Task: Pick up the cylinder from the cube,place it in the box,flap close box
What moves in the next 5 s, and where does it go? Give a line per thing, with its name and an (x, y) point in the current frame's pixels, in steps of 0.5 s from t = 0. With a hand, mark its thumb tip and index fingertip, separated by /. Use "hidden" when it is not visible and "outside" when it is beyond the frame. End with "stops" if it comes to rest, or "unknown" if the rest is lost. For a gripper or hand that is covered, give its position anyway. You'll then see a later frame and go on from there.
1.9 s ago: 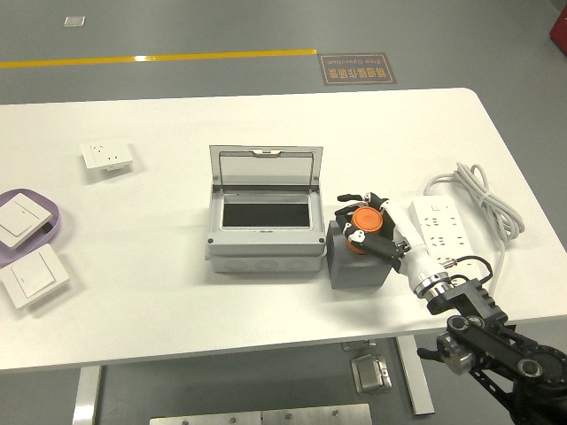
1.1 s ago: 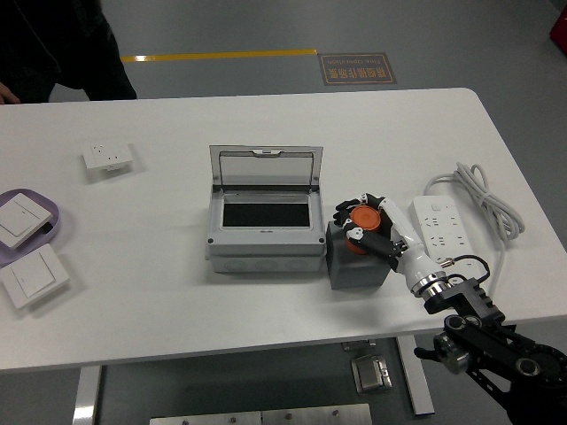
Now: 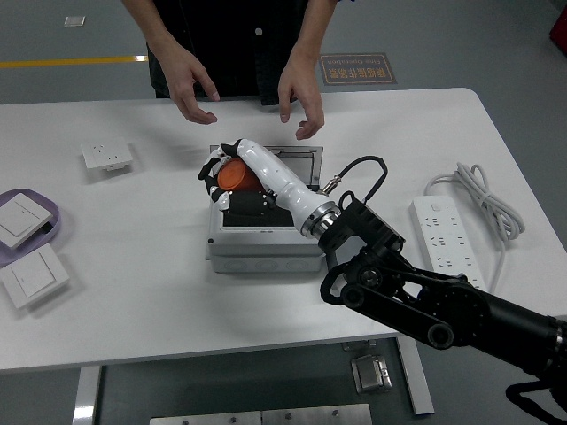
orange cylinder: (241, 180) (241, 200) (247, 208) hidden hidden hidden hidden hidden hidden hidden hidden
gray box with transparent flap: (266, 211) (266, 211) (265, 216) (264, 218) (264, 220) (264, 220) (264, 223) (265, 230) stops
black and white robot hand: (209, 180)/(200, 176) (215, 203)/(212, 197) (225, 217)/(214, 197) (216, 226)/(215, 200) (204, 186)/(211, 159) (213, 156)/(221, 131) (227, 176)/(235, 152) (226, 199)/(232, 173) (236, 215)/(241, 193) (271, 203)/(275, 185) (344, 153)/(346, 141)
human hand on the left: (218, 98)/(216, 120) (238, 146)/(209, 186) (232, 152)/(207, 192) (230, 154)/(206, 195) (228, 150)/(206, 195) (229, 149)/(206, 195) (231, 154)/(206, 197) (232, 164)/(206, 203) (197, 125)/(168, 159) (150, 92)/(127, 113) (120, 90)/(110, 97)
human hand on the right: (284, 120)/(299, 137) (294, 147)/(323, 186) (286, 150)/(320, 187) (284, 151)/(318, 189) (290, 143)/(322, 183) (291, 141)/(320, 188) (291, 144)/(324, 181) (293, 153)/(329, 184) (290, 130)/(314, 152) (288, 111)/(301, 127) outside

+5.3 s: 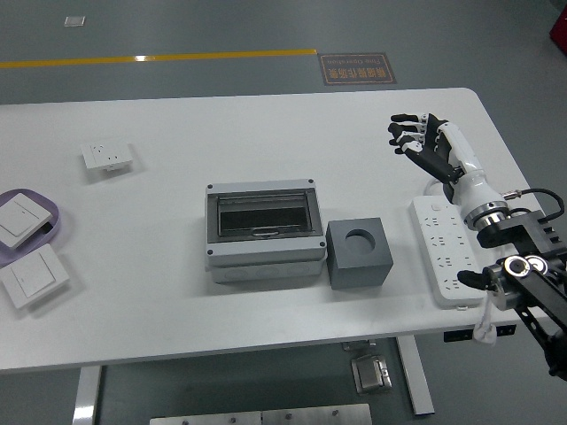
black and white robot hand: (391, 127)/(392, 118) (434, 108)/(430, 103) (442, 114)/(437, 98) (440, 121)/(435, 93) (441, 116)/(440, 95) (425, 120)/(427, 102) (405, 121)/(407, 103) (386, 120)/(386, 103) (379, 129)/(382, 112) (371, 145)/(378, 125) (371, 151)/(380, 123)

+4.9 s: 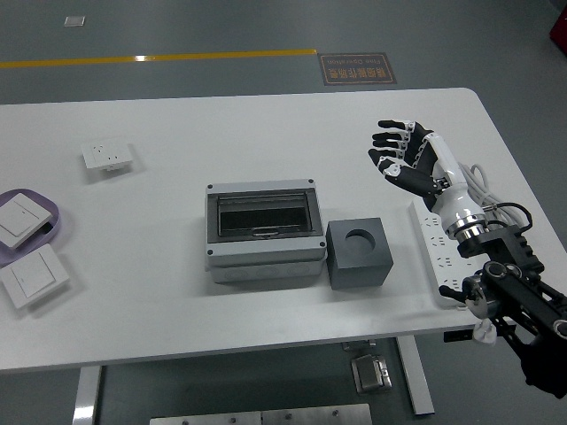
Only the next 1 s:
black and white robot hand: (370, 151)/(378, 124) (372, 150)/(384, 119) (376, 144)/(387, 117)

